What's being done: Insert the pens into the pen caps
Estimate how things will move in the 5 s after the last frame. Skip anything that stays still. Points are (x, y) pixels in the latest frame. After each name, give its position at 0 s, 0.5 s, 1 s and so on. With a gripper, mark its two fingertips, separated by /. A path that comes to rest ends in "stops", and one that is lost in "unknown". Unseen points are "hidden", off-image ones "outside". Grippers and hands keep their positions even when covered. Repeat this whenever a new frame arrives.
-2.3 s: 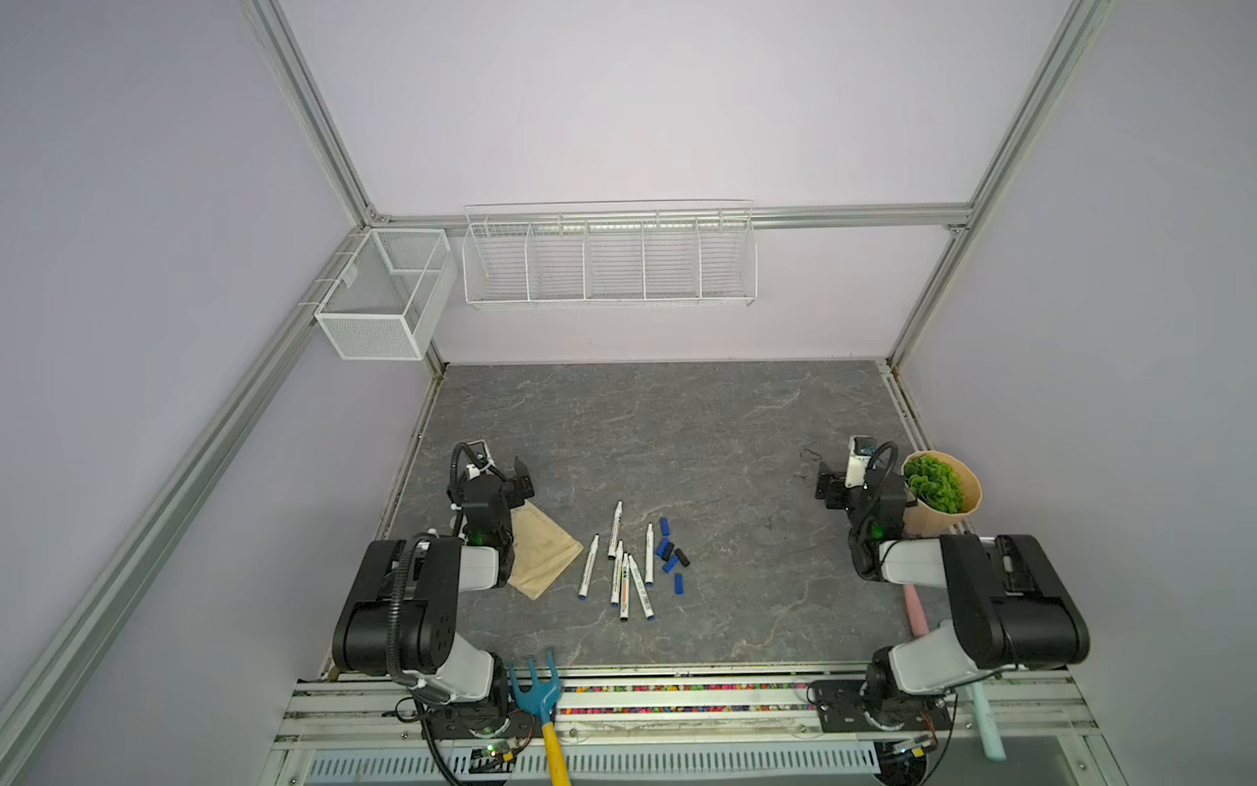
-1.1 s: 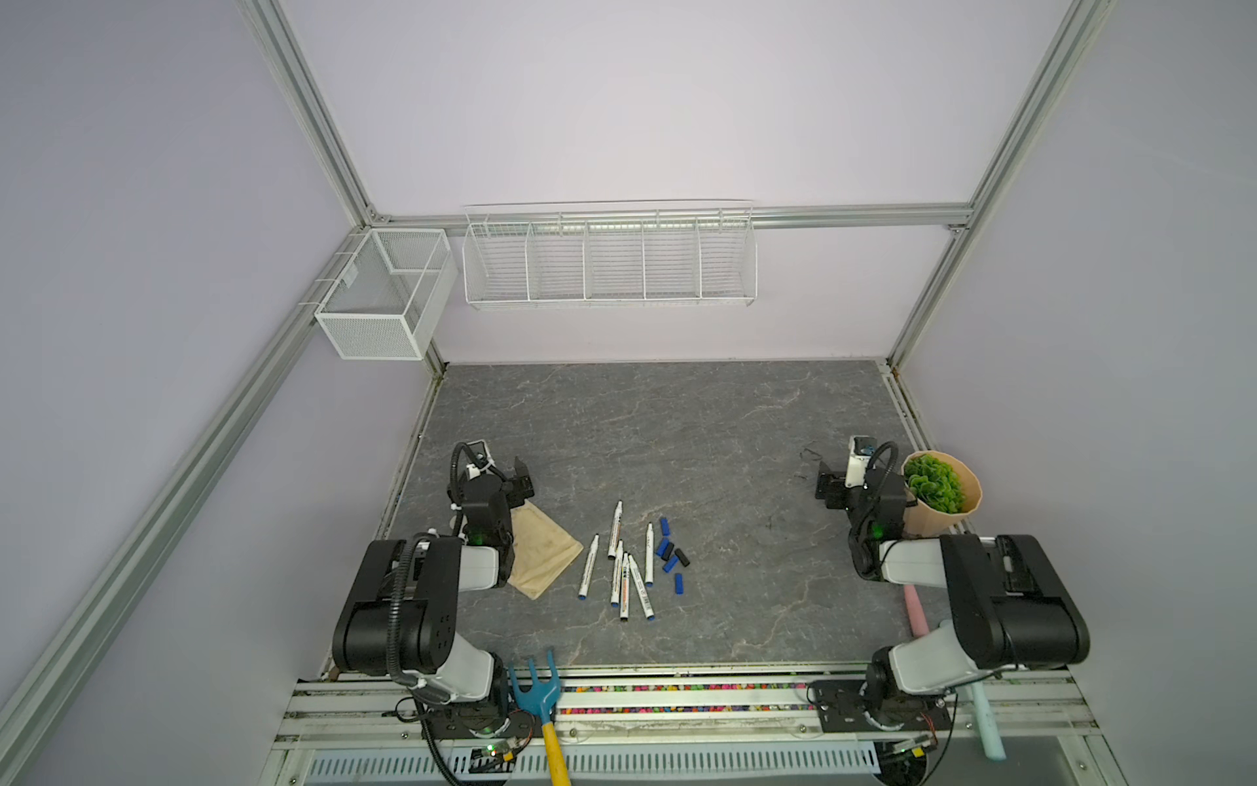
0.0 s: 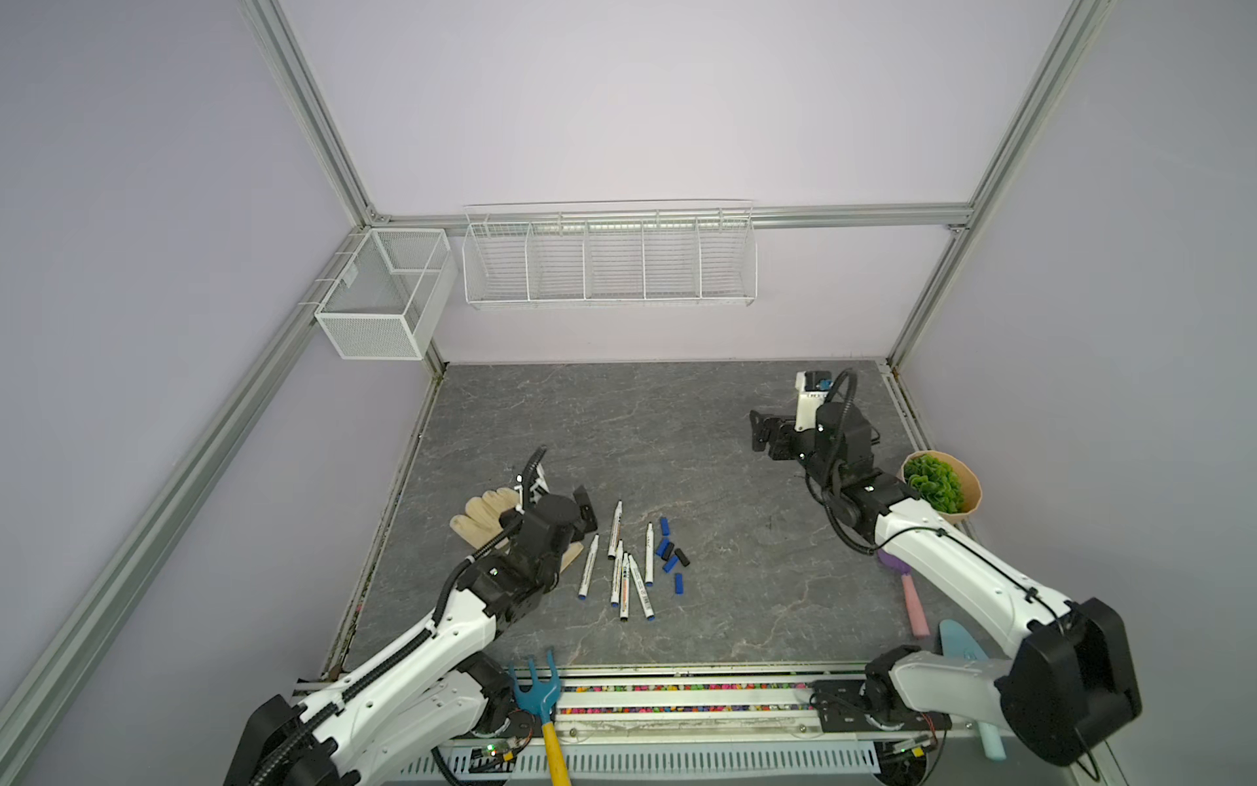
white marker pen: (589, 566) hidden hidden hidden hidden hidden (634, 499) (645, 498) (650, 499) (660, 491) (658, 493)
left gripper: (548, 493)/(581, 487) (583, 550)/(611, 560) (595, 570)/(621, 584) (597, 567)/(621, 580) (598, 563)/(621, 575) (610, 556)/(625, 564) (625, 525)/(636, 527) (641, 507)/(651, 508) (647, 507)/(657, 509) (656, 503)/(666, 507) (658, 503)/(672, 507)
right gripper: (752, 413)/(778, 419) (701, 458)/(727, 460) (701, 454)/(727, 456) (700, 456)/(726, 457) (700, 457)/(725, 458) (703, 455)/(727, 455) (683, 457)/(702, 454) (647, 476)/(660, 469) (640, 481)/(651, 474) (648, 474)/(656, 468) (648, 474)/(656, 468)

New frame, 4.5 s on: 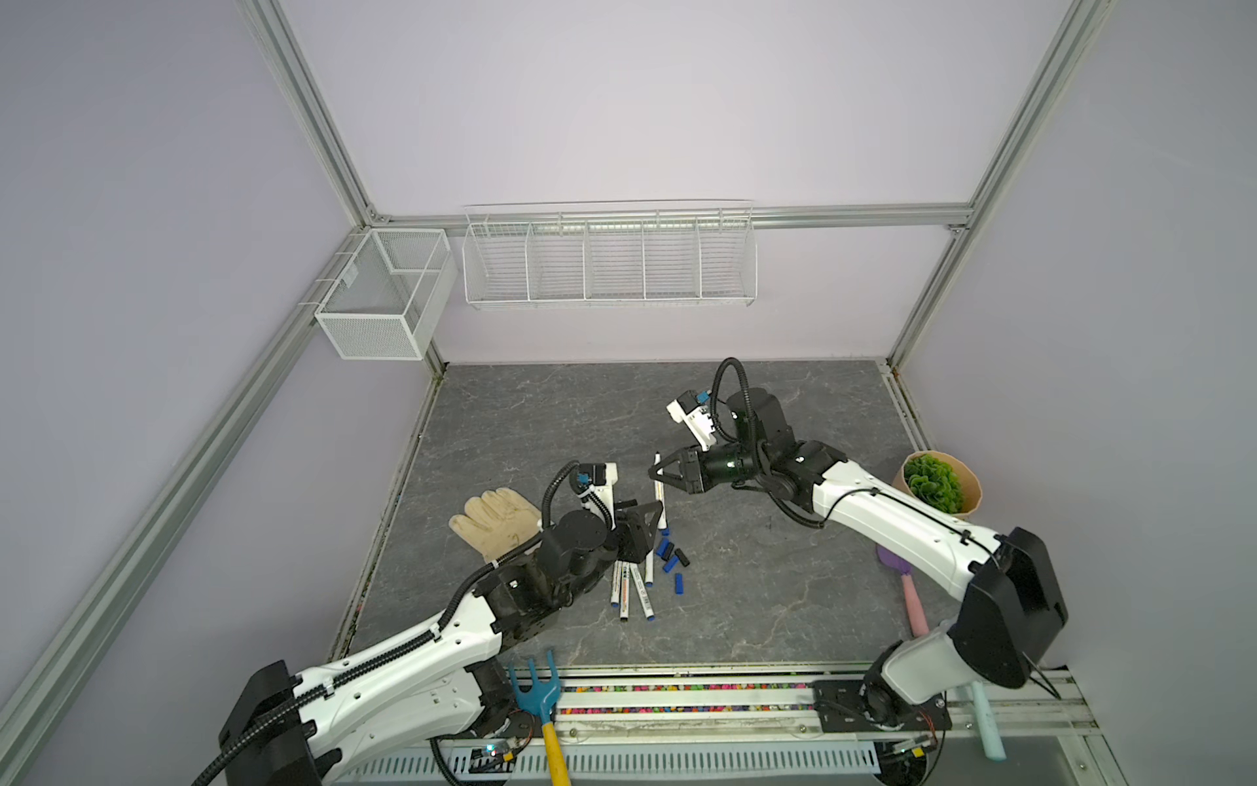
white marker pen: (660, 491) (658, 493) (641, 490) (605, 502) (580, 520) (577, 524) (575, 525) (595, 526) (628, 527) (656, 529) (657, 527)
blue pen cap: (678, 584) (678, 584) (678, 584) (678, 584) hidden hidden hidden hidden hidden (656, 472) (657, 475)
left gripper: (656, 503)/(666, 507) (658, 503)/(672, 507) (642, 499)/(657, 499) (605, 507)/(618, 504) (578, 522)/(590, 518) (575, 526)/(587, 522) (573, 527)/(585, 523) (593, 529)/(604, 527) (625, 533)/(636, 534) (652, 536)/(664, 540) (654, 534)/(666, 538)
right gripper: (648, 474)/(656, 468) (648, 474)/(656, 468) (651, 478)/(659, 472) (662, 532)/(675, 533) (669, 585)/(686, 593) (664, 584)/(680, 592) (661, 580)/(673, 588) (658, 555)/(668, 558) (656, 513)/(662, 510) (654, 477)/(656, 468) (655, 481)/(657, 471)

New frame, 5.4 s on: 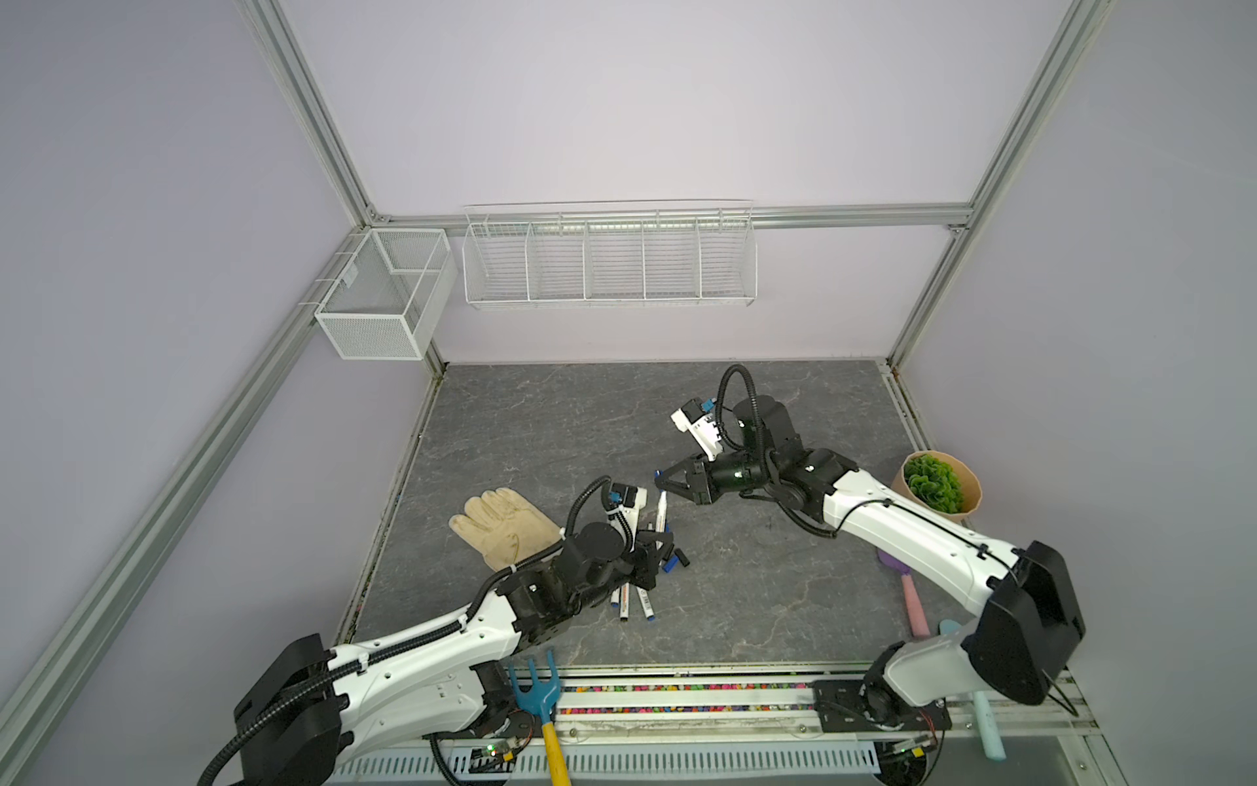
white marker pen: (658, 527) (659, 525) (660, 525) (661, 525) (662, 525) (662, 526) (662, 527) (662, 527) (662, 527) (667, 518) (678, 499)
blue pen cap: (658, 477) (658, 476) (659, 472) (661, 472) (663, 474) (663, 475) (664, 474) (663, 472) (662, 476) (667, 470) (678, 454)
left gripper: (656, 533)/(668, 536) (656, 533)/(669, 535) (657, 531)/(671, 533) (658, 531)/(672, 533) (659, 531)/(672, 533) (660, 532)/(673, 534) (660, 533)/(674, 534) (660, 533)/(674, 534) (660, 532)/(674, 534) (666, 520)/(680, 523) (678, 500)/(692, 502)
right gripper: (656, 483)/(658, 474) (656, 482)/(658, 472) (656, 478)/(659, 468) (657, 478)/(661, 468) (659, 480)/(663, 470) (661, 481)/(663, 471) (662, 480)/(664, 470) (661, 478)/(663, 469) (659, 481)/(662, 472) (663, 476)/(667, 467) (675, 461)/(679, 452)

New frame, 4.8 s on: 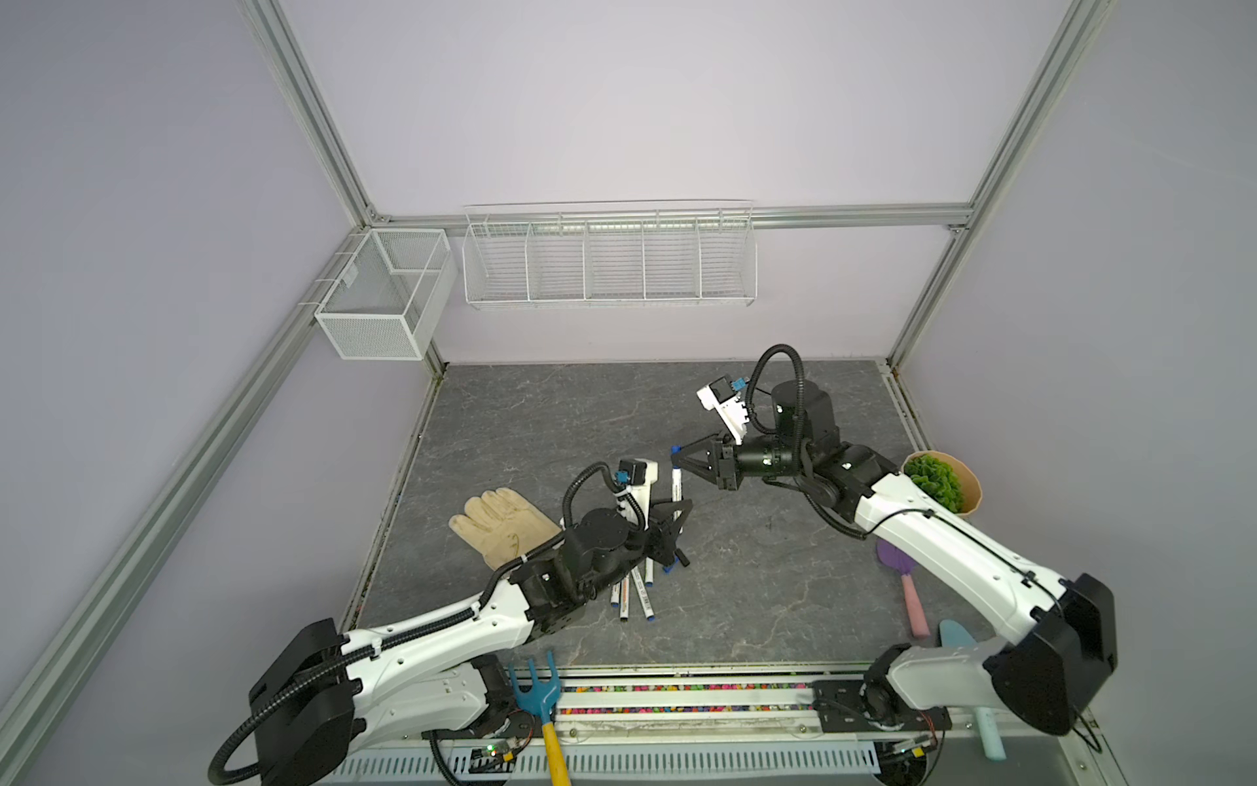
right gripper: (672, 460)/(676, 452) (680, 462)/(684, 452) (686, 466)/(690, 456) (692, 471)/(696, 461) (701, 460)/(711, 443) (695, 457)/(705, 441) (678, 458)/(685, 448) (674, 464)/(682, 456) (662, 470)/(666, 462) (660, 471)/(665, 464) (663, 459)/(669, 453)

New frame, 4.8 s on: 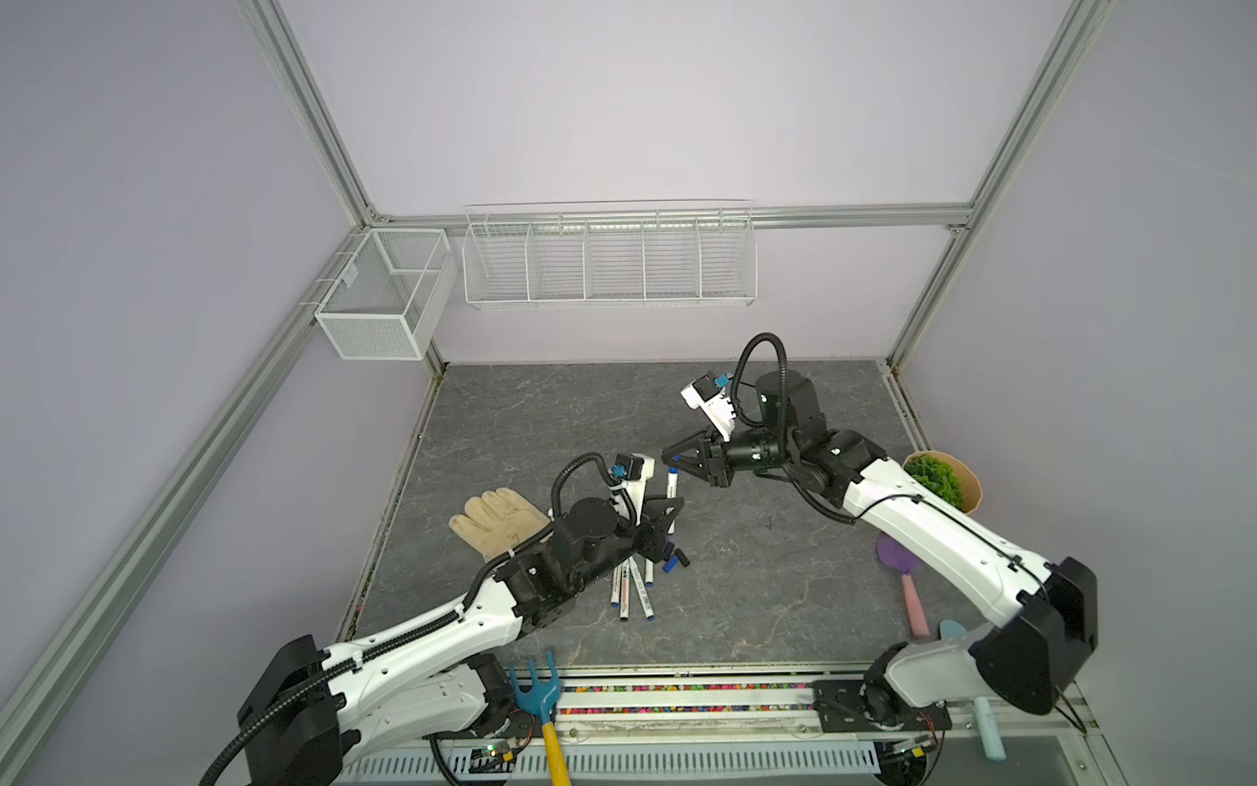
white marker pen: (670, 499) (668, 503) (671, 505) (675, 502) (680, 499) (678, 505) (674, 509) (657, 485) (634, 460) (633, 467) (642, 468)
blue pen cap: (674, 464) (674, 468) (682, 469) (683, 466) (683, 462) (683, 468) (687, 472) (662, 446) (628, 421) (628, 435) hidden
left gripper: (670, 499)/(682, 501) (668, 501)/(680, 505) (669, 503)/(681, 508) (673, 498)/(685, 503) (678, 491)/(689, 495) (678, 489)/(689, 493) (676, 491)/(687, 497) (655, 469)/(667, 472) (628, 444)/(640, 446) (627, 457)/(638, 457) (636, 463)/(649, 463)
right gripper: (662, 458)/(668, 452) (664, 462)/(670, 454) (672, 463)/(678, 456) (673, 461)/(679, 453) (672, 458)/(678, 450) (676, 462)/(682, 454) (678, 464)/(683, 456) (679, 471)/(685, 464) (682, 476)/(687, 468) (698, 463)/(704, 455) (705, 471)/(709, 463)

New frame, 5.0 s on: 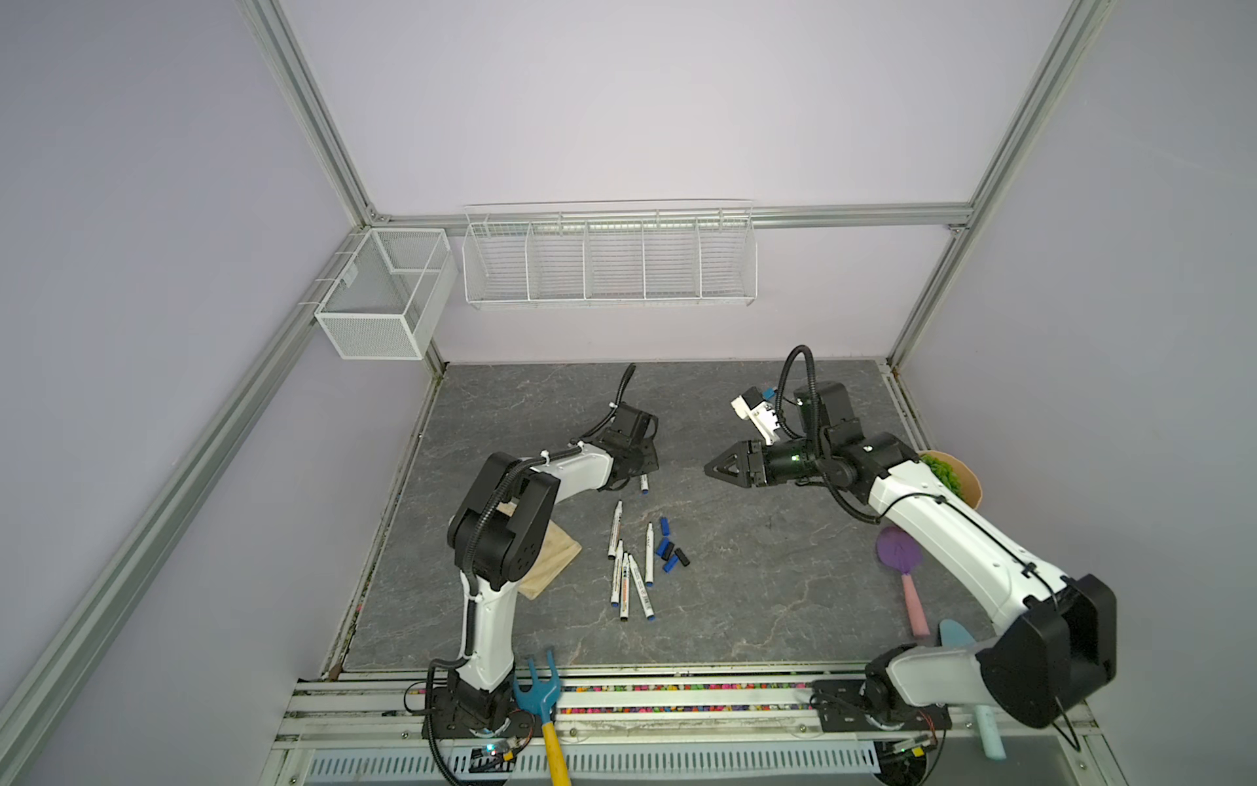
white marker pen: (615, 529) (615, 529) (615, 529) (615, 529) (615, 529) (617, 511) (635, 504) (648, 511) stops
left gripper: (636, 464)/(650, 464) (634, 468)/(654, 468) (614, 480)/(636, 482) (607, 521)/(626, 523) (610, 525)/(624, 526) (612, 507)/(624, 507) (629, 494)/(641, 496) (642, 497)/(654, 499) (645, 500)/(657, 502) stops
right gripper: (705, 472)/(709, 464) (707, 476)/(711, 468) (709, 476)/(713, 468) (709, 476)/(713, 468) (709, 476)/(713, 468) (700, 480)/(704, 472) (675, 481)/(678, 474) (653, 484)/(657, 477) stops

